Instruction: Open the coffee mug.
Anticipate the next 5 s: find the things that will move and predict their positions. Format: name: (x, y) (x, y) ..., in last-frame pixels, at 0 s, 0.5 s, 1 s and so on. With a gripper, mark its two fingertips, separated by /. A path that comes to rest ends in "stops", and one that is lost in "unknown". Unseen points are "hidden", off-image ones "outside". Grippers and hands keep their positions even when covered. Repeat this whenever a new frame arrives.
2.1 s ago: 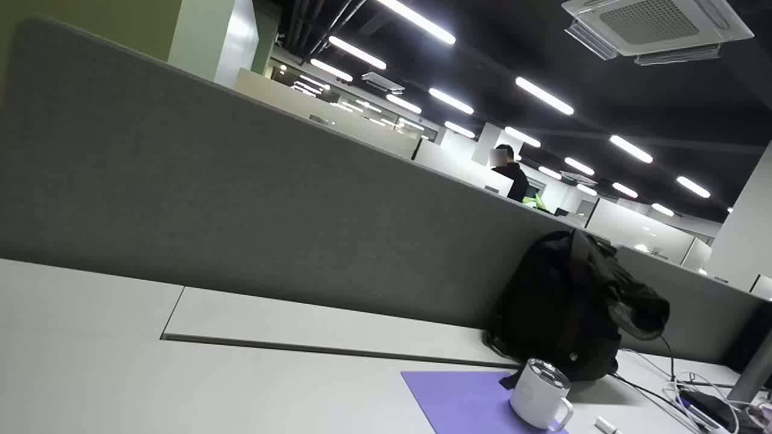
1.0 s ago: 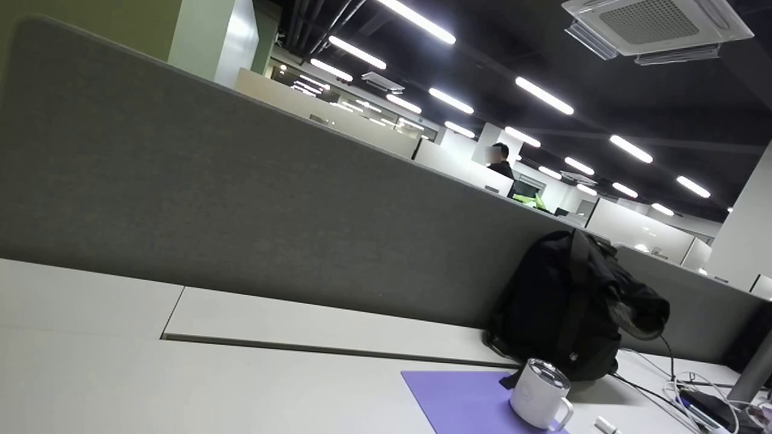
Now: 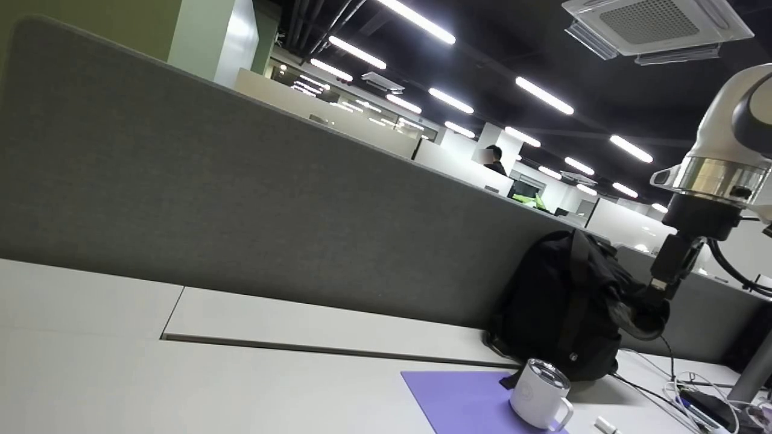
black robot gripper: (653, 295)/(657, 300) (643, 296)/(647, 298) (594, 312)/(597, 313) (562, 340)/(565, 340) (558, 344)/(562, 344) (558, 346)/(562, 346) (557, 347)/(561, 347) (556, 348)/(559, 348) (554, 350)/(558, 350) (552, 358)/(556, 358) (555, 370)/(558, 370)

